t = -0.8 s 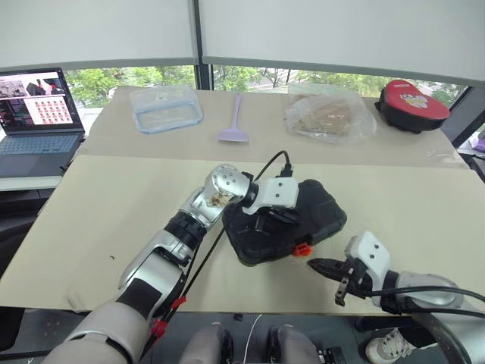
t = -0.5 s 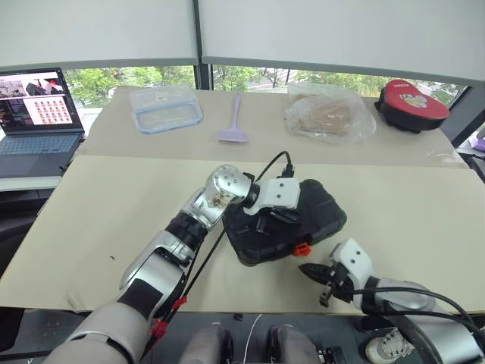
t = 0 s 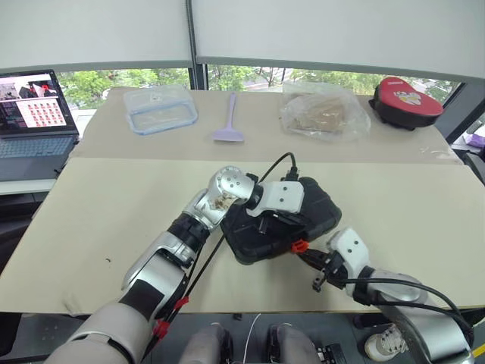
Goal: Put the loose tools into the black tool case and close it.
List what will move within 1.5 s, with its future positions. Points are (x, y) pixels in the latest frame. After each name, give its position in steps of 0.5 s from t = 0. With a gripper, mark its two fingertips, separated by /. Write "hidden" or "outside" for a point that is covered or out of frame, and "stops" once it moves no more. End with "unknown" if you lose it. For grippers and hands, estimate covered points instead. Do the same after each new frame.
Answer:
orange tool case latch: (300, 246) (298, 245) (296, 242) (290, 241)
left gripper: (308, 221)/(305, 226) (308, 223)/(305, 227) (307, 223)/(305, 227) (245, 197)/(244, 222)
right gripper: (296, 250)/(296, 253) (298, 250)/(298, 252) (297, 244)/(297, 247) (360, 246)/(349, 274)

